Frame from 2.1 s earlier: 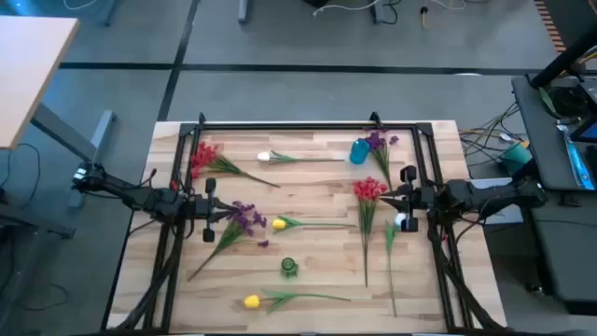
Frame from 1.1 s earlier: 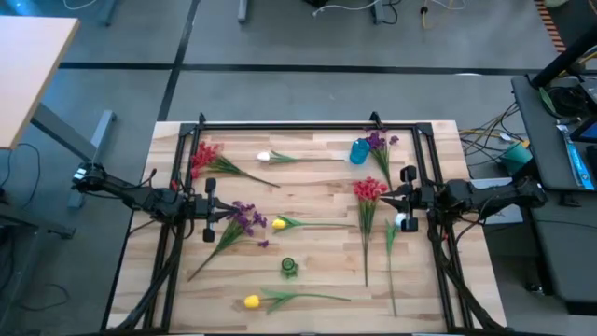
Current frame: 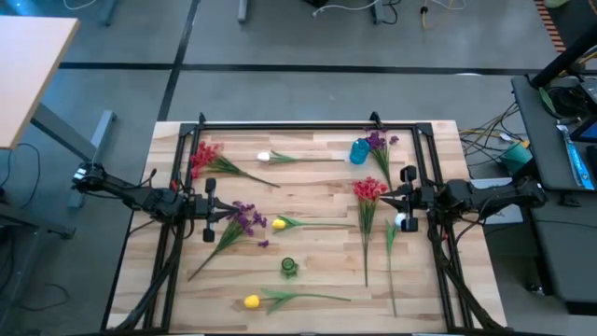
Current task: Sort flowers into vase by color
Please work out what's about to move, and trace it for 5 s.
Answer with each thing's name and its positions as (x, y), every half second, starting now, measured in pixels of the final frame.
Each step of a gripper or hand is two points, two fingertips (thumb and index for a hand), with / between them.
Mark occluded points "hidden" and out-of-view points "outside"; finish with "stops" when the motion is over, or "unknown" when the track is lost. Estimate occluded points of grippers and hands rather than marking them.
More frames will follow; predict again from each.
robot's left gripper: (240, 211)/(240, 211) (240, 211)/(240, 211) (237, 206)/(237, 206) (228, 199)/(228, 199) (253, 193)/(253, 193) (259, 221)/(259, 221) (259, 200)/(259, 200) stops
robot's right gripper: (378, 199)/(378, 198) (378, 199)/(378, 198) (378, 200)/(378, 198) (380, 195)/(380, 194) (378, 203)/(378, 203) (367, 208)/(368, 208) (367, 231)/(372, 229) (359, 232)/(376, 227) (356, 224)/(368, 221) (361, 221)/(366, 220) (359, 214)/(360, 214)

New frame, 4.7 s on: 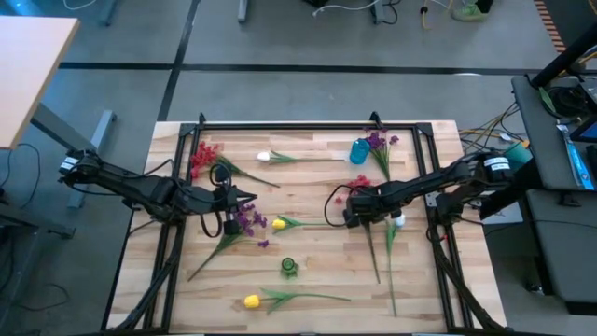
red flower bunch: (361, 207) (356, 192) (338, 167) (356, 133) (392, 107) (392, 105) (385, 111) (385, 116) (390, 112) (390, 113) (391, 120)
human hand: outside outside outside outside outside outside outside outside (533, 9)/(534, 19) (417, 37)/(419, 46) outside
robot's right gripper: (361, 219)/(363, 219) (357, 207)/(357, 207) (337, 188)/(337, 187) (340, 149)/(341, 149) (388, 106)/(388, 106) (383, 109)/(384, 109) (375, 114)/(382, 111) (369, 125)/(384, 119) (374, 144)/(391, 138) (368, 167)/(382, 161) (370, 199)/(381, 192)

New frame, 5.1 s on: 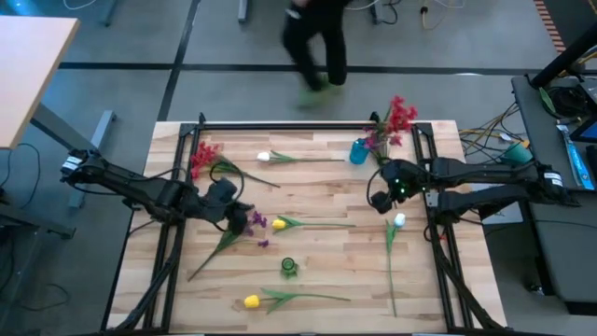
red flower bunch: (391, 122) (384, 133) (382, 137) (385, 136) stops
purple flower bunch: (236, 231) (236, 231) (236, 231) (236, 231) (236, 231) (236, 231) (236, 231) (236, 231) (236, 231) (235, 229) (260, 209)
robot's left gripper: (249, 208)/(249, 208) (238, 214)/(238, 214) (242, 215)/(242, 215) (260, 215)/(260, 215) (257, 217)/(257, 217) (237, 241)/(237, 241) (217, 256)/(219, 257) (218, 241)/(228, 250) (219, 241)/(228, 248) (224, 245)/(225, 246) (245, 227)/(245, 227)
robot's right gripper: (371, 207)/(383, 200) (368, 211)/(379, 204) (377, 182)/(388, 172) (379, 163)/(388, 152) (382, 173)/(383, 160) (408, 218)/(415, 206) (402, 241)/(409, 227) (402, 248)/(411, 231) (402, 248)/(410, 232) (399, 248)/(406, 232) (376, 242)/(377, 220)

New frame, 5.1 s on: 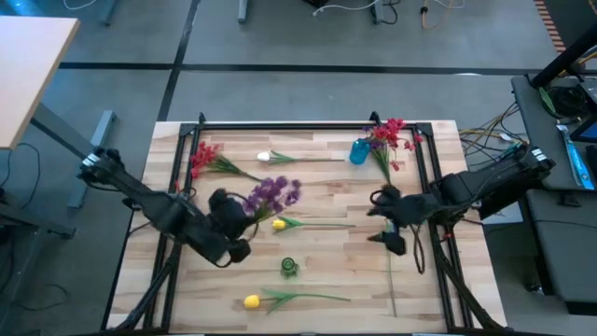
red flower bunch: (388, 136) (388, 136) (388, 136) (388, 136) (388, 136) (391, 131) (393, 127) stops
purple flower bunch: (266, 204) (302, 200) (329, 202) (331, 200) (343, 173) (355, 117) (358, 101) (357, 102) (366, 106) (379, 111) (371, 104)
robot's left gripper: (257, 219)/(257, 219) (305, 207)/(305, 207) (328, 211)/(328, 211) (332, 207)/(333, 208) (321, 196)/(323, 209) (277, 171)/(283, 188) (257, 166)/(264, 180) (251, 167)/(256, 183) (241, 173)/(243, 189) (237, 179)/(238, 196) (233, 166)/(236, 183)
robot's right gripper: (365, 239)/(364, 216) (328, 236)/(325, 208) (326, 216)/(328, 189) (327, 207)/(327, 202) (332, 188)/(332, 187) (353, 116)/(354, 116) (355, 109)/(356, 109) (353, 106)/(354, 106) (348, 149)/(348, 148) (376, 125)/(377, 125) (367, 111)/(368, 111)

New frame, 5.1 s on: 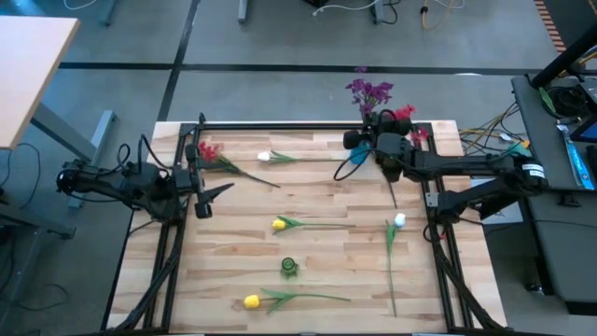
purple flower bunch: (368, 102) (367, 100) (365, 99) (365, 100) (362, 109) (356, 123) (354, 130) stops
robot's left gripper: (232, 167)/(235, 183) (227, 162)/(231, 178) (227, 162)/(231, 178) (227, 162)/(231, 178) (226, 158)/(231, 173) (227, 159)/(232, 174) (232, 159)/(239, 173) (236, 159)/(242, 172) (242, 161)/(248, 175) stops
robot's right gripper: (365, 111)/(366, 111) (364, 110)/(365, 110) (364, 107)/(364, 107) (362, 109)/(365, 108) (359, 112)/(370, 109) (354, 121)/(371, 116) (344, 151)/(355, 141) (361, 166)/(369, 159) (362, 200)/(369, 194) (389, 240)/(401, 234) (387, 253)/(398, 250)

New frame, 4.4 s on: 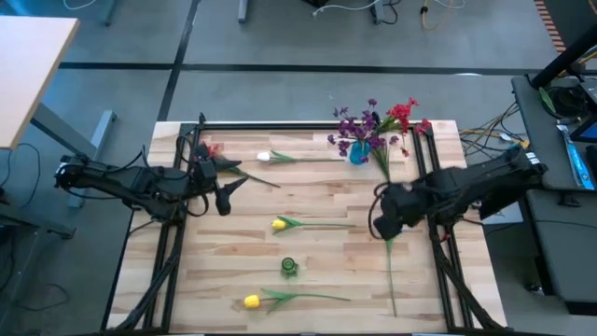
white tulip: (392, 247) (390, 248) (389, 249) (374, 244) (352, 235) (329, 227) (321, 236) (315, 242) (310, 246) (308, 242) (306, 237)
robot's right gripper: (387, 233)/(398, 226) (386, 254)/(397, 250) (389, 253)/(395, 251) (389, 254)/(392, 252) (378, 249)/(378, 249) (324, 230)/(324, 229) (311, 238)/(311, 238) (303, 239)/(303, 239) (299, 244)/(298, 242) (300, 252)/(297, 237) (315, 249)/(312, 225)

